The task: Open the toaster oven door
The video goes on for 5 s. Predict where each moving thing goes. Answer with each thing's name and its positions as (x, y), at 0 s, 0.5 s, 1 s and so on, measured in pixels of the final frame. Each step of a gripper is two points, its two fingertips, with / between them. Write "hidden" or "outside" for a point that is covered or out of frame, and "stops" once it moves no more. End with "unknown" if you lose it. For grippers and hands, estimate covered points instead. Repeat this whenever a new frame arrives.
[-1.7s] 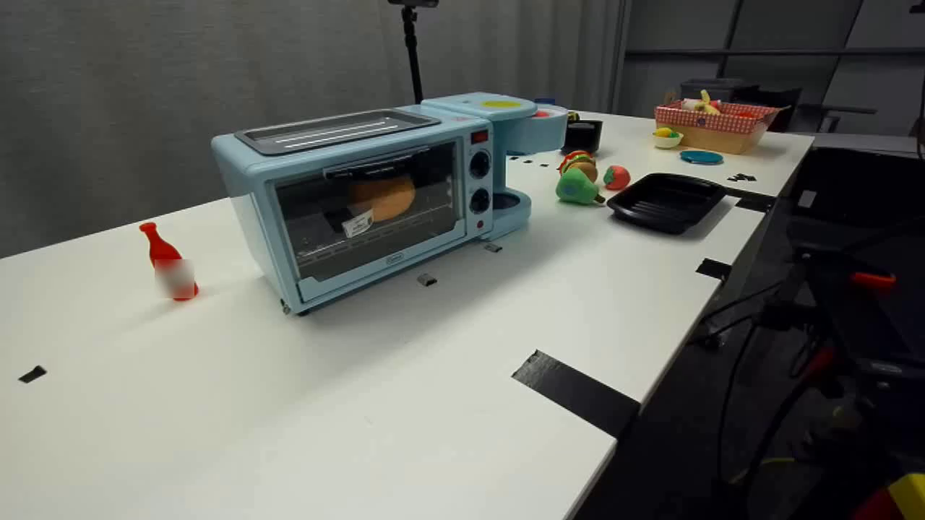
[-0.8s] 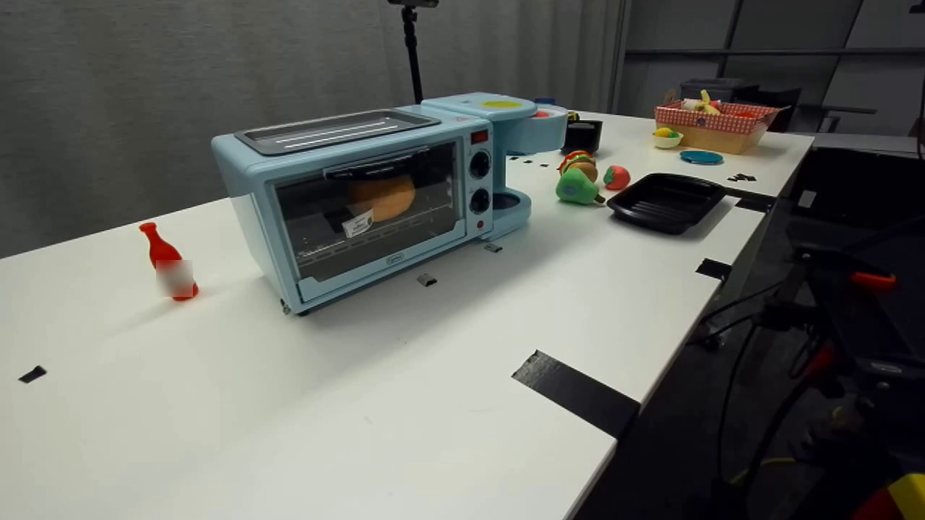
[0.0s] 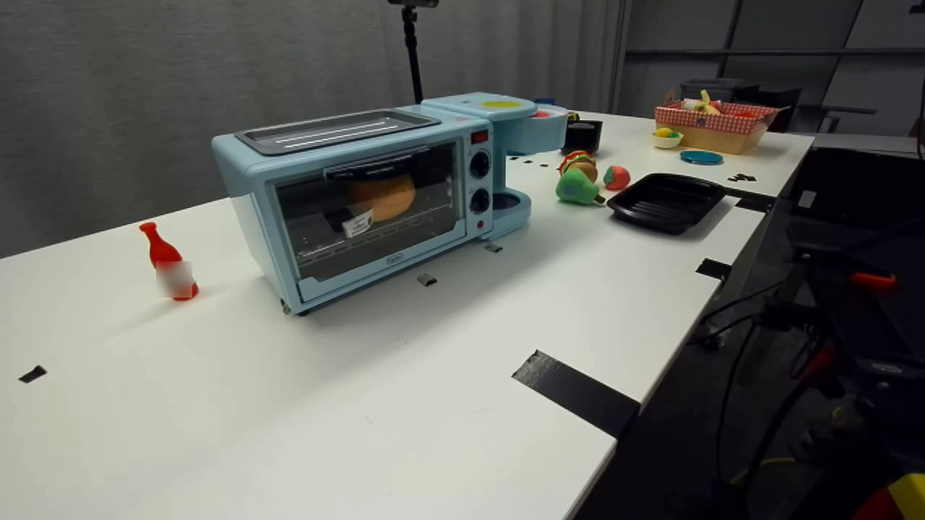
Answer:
gripper: outside (642, 15)/(604, 12) (565, 32)/(504, 17) (555, 34)/(491, 19) (551, 54)/(480, 35) (510, 100)/(424, 79) (457, 127)/(369, 105) (462, 145)/(382, 129) (464, 162)/(388, 147) (464, 172)/(391, 158) (467, 181)/(393, 170)

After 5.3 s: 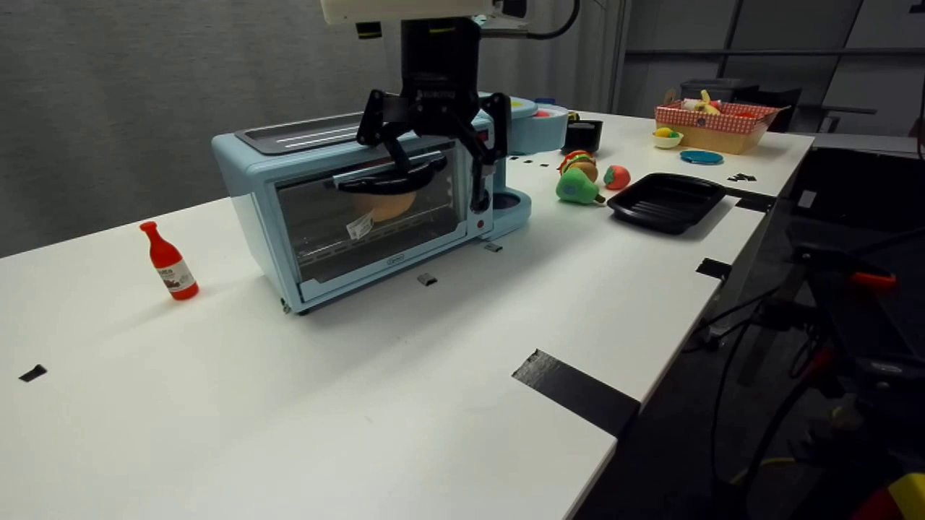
glass toaster oven door: (377, 212) (376, 210) (376, 210) (376, 211) (376, 211) (384, 220) (392, 241) (400, 262) (407, 281) stops
gripper: (476, 200)/(402, 193) (470, 191)/(400, 186) (470, 190)/(400, 185) (466, 196)/(394, 190) (463, 204)/(391, 192) (488, 223)/(412, 211) (564, 297)/(482, 295) (568, 292)/(487, 295) (553, 277)/(472, 289) (550, 284)/(472, 303) (530, 286)/(454, 302)

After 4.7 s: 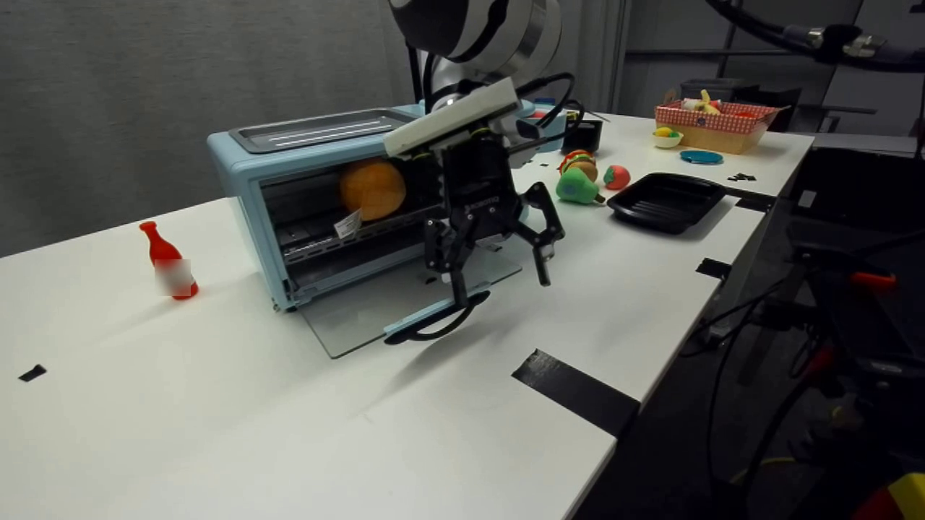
gripper: (547, 288)/(470, 307) (516, 284)/(440, 299) (501, 284)/(429, 294) (491, 293)/(423, 296) (466, 277)/(401, 269) (484, 270)/(419, 258) (497, 259)/(426, 242) (518, 229)/(439, 208) (538, 184)/(454, 153) stops

